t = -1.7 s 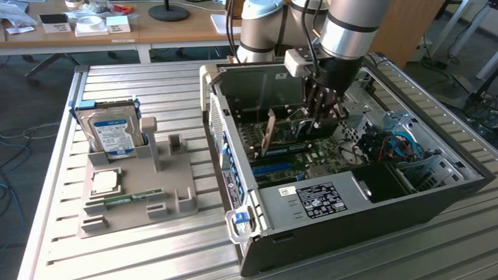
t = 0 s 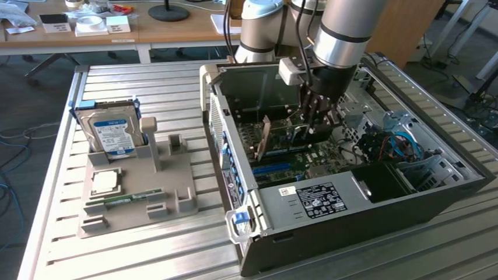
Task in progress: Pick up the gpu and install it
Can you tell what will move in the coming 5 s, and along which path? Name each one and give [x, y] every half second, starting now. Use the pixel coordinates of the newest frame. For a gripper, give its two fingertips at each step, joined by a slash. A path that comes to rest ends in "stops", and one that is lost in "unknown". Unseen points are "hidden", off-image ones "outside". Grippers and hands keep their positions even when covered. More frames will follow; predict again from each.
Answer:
graphics card with metal bracket: [295, 138] [293, 140] [292, 141] [290, 143] [289, 144] [288, 145] stops
gripper: [305, 132]/[308, 137] [303, 134]/[307, 140] [302, 135]/[305, 141] [300, 136]/[303, 142] [298, 137]/[302, 143] [298, 138]/[301, 144] [296, 140]/[300, 146] stops

